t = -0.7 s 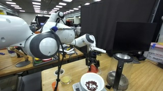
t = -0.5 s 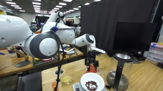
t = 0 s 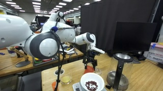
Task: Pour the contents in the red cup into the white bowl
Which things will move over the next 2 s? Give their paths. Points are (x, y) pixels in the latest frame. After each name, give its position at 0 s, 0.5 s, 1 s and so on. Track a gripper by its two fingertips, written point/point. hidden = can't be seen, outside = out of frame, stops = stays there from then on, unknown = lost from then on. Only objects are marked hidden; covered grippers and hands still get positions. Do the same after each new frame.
red cup: (89, 71) (89, 71) (88, 71) (87, 71) (85, 71)
gripper: (94, 70)/(86, 69) (93, 70)/(86, 69) (93, 70)/(86, 69) (94, 67)/(86, 66) (94, 62)/(88, 61)

